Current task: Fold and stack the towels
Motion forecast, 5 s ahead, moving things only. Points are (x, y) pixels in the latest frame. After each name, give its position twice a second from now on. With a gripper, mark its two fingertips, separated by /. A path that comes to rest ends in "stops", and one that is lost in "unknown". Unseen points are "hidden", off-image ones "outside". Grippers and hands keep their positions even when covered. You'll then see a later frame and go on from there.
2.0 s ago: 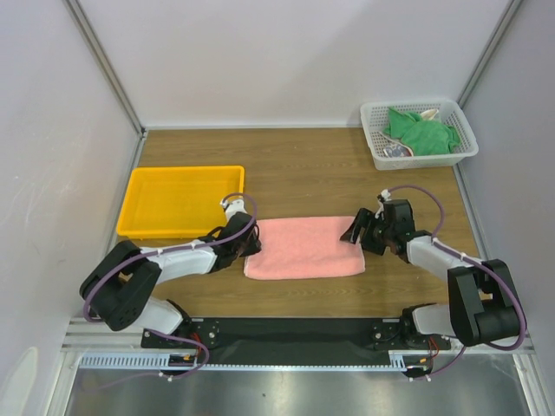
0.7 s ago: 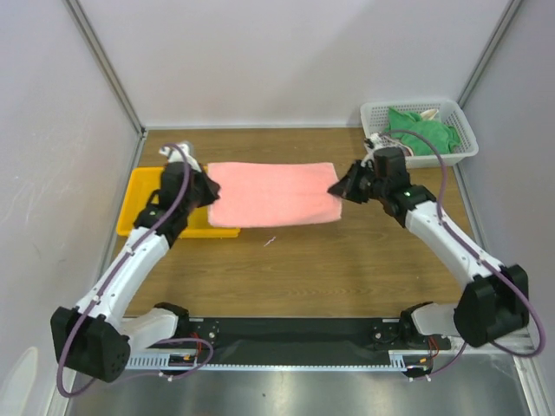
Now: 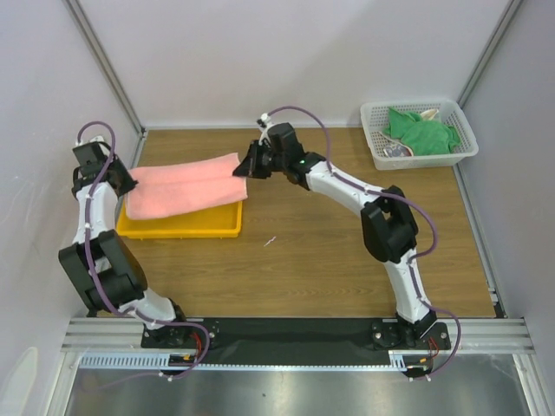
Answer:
pink towel: (186, 187) (182, 204) (179, 200) (163, 201) (163, 201) (163, 201) (163, 201) (169, 201) (179, 202) (187, 203) (187, 203)
robot's left gripper: (131, 186)/(131, 186) (130, 201)/(130, 201) (126, 197)/(126, 197) (97, 192)/(122, 183) (155, 159)/(186, 155) (194, 187)/(218, 188) (203, 201)/(219, 203) (211, 201)/(211, 201) (226, 202)/(226, 202) (236, 201)/(236, 201) (215, 191)/(240, 189)
robot's right gripper: (238, 173)/(238, 173) (230, 191)/(230, 191) (227, 189)/(228, 189) (231, 183)/(245, 183) (252, 173)/(268, 174) (303, 174)/(319, 178) (307, 171)/(324, 175) (295, 178)/(311, 181) (289, 185)/(305, 188) stops

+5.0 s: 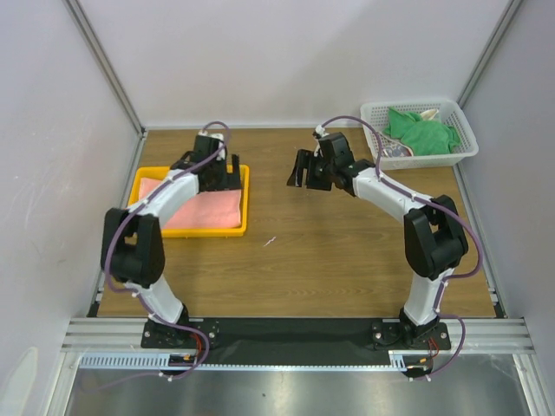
green towel: (421, 133) (421, 133) (421, 133) (421, 133) (421, 133) (421, 133) (421, 133) (421, 133) (414, 129) (395, 127) (351, 171)
robot's left gripper: (211, 188)/(238, 186) (150, 177)/(178, 164) (160, 202)/(185, 190) (168, 199)/(193, 188) (183, 191)/(208, 182) (174, 178)/(201, 168) (170, 176)/(198, 165) (165, 172)/(194, 161) (191, 176)/(219, 169) (225, 170)/(252, 171) (235, 159)/(261, 161)
robot's right gripper: (289, 183)/(307, 185) (334, 151)/(360, 154) (351, 195)/(377, 198) (361, 186)/(388, 192) (393, 124)/(418, 138) (406, 107)/(428, 120) (414, 126)/(426, 133) (418, 132)/(418, 132) (436, 86)/(436, 86) (438, 14)/(438, 14) (345, 106)/(345, 106)

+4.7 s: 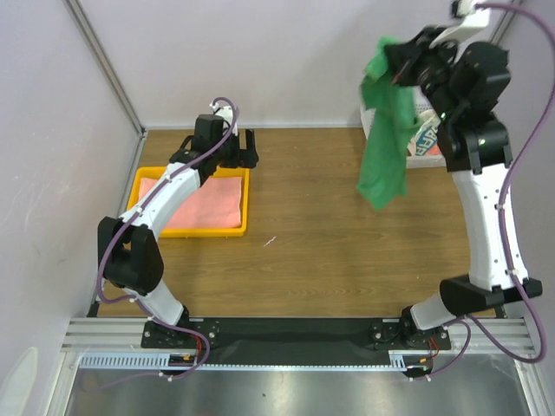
green towel: (387, 126) (321, 211) (324, 213) (359, 206) (360, 203) (359, 198) (352, 193) (344, 225) (338, 248) (339, 243) (339, 242)
robot's left gripper: (232, 158)/(258, 159) (239, 165)/(265, 170) (275, 207)/(299, 216) (292, 224)/(313, 227) (305, 229)/(321, 232) (303, 221)/(303, 221) (250, 180)/(250, 180) (250, 219)/(250, 219) (277, 215)/(277, 215) (281, 202)/(281, 202) (282, 203)/(282, 203)
robot's right gripper: (389, 46)/(389, 46) (333, 177)/(333, 177) (345, 185)/(345, 185) (390, 169)/(390, 169) (394, 168)/(394, 168) (405, 155)/(405, 155) (446, 175)/(446, 175) (420, 237)/(420, 237) (411, 222)/(411, 222) (409, 190)/(428, 204) (397, 230)/(407, 241)

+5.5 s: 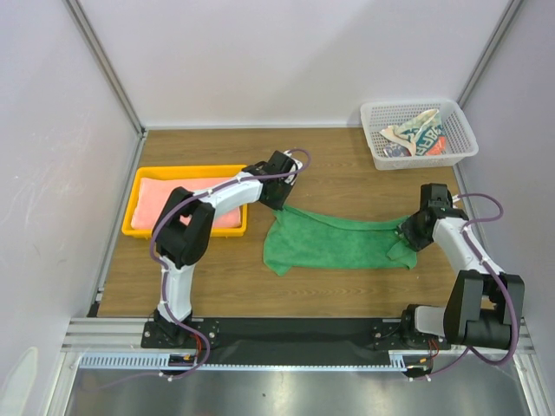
green towel: (339, 242) (339, 242) (339, 242) (339, 242) (339, 241) (338, 240) (334, 227) (350, 181) (351, 205) (345, 253) (343, 250)
robot's left gripper: (277, 207)/(277, 207) (276, 207)/(276, 207) (276, 207)/(276, 207) (276, 207)/(276, 207) (275, 206)/(275, 206) (275, 206)/(275, 206) (267, 191)/(267, 191) (261, 155)/(261, 155) (227, 151)/(227, 151) (250, 208)/(250, 208) (268, 217)/(268, 217)
robot's right gripper: (401, 234)/(409, 244) (403, 235)/(409, 245) (406, 243)/(407, 246) (413, 237)/(414, 238) (408, 233)/(416, 242) (412, 234)/(412, 234) (423, 205)/(423, 205) (463, 146)/(463, 146) (499, 149)/(499, 149) (456, 212)/(456, 212) (436, 218)/(436, 218)

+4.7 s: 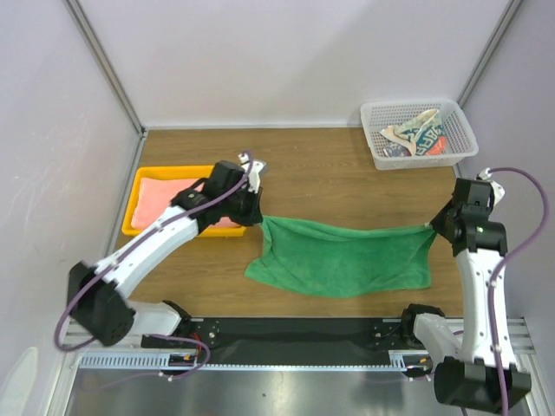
green towel: (343, 258) (344, 243) (344, 228) (343, 218) (343, 218) (344, 218) (349, 220) (355, 230) (356, 247) stops
robot's left gripper: (262, 219)/(262, 219) (275, 194)/(275, 194) (273, 183)/(273, 183) (262, 162)/(283, 170) (284, 191)/(305, 198) (274, 233)/(291, 239) (274, 238)/(288, 242) (279, 261)/(289, 265) (279, 255)/(294, 263) (268, 209)/(285, 213) (263, 226)/(279, 223)
robot's right gripper: (441, 224)/(441, 224) (435, 203)/(435, 203) (423, 186)/(423, 186) (413, 166)/(431, 178) (407, 209)/(418, 220) (412, 226)/(418, 232) (422, 227)/(428, 233) (435, 250)/(441, 257) (434, 216)/(442, 225) (412, 204)/(421, 213) (403, 205)/(412, 214)

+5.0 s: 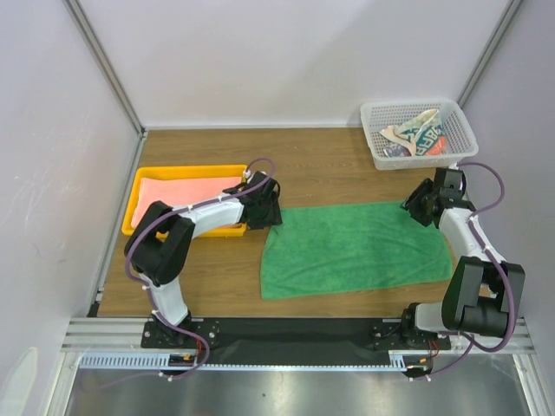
green towel: (356, 248) (356, 248) (356, 248) (356, 248) (355, 246) (355, 240) (354, 234) stops
robot's left gripper: (264, 227)/(279, 223) (268, 223)/(274, 221) (254, 210)/(263, 209) (264, 205)/(275, 205) (271, 214)/(280, 215) (275, 212)/(284, 212) (272, 200)/(286, 202) (279, 215)/(296, 220) (272, 227)/(291, 233) (269, 227)/(290, 232) (276, 205)/(299, 212)
robot's right gripper: (402, 206)/(412, 214) (398, 202)/(407, 210) (397, 206)/(406, 213) (402, 212)/(410, 219) (413, 207)/(419, 212) (423, 197)/(427, 200) (421, 201)/(429, 208) (430, 235)/(438, 247) (434, 246)/(443, 266) (446, 239)/(456, 260) (427, 227)/(439, 249)

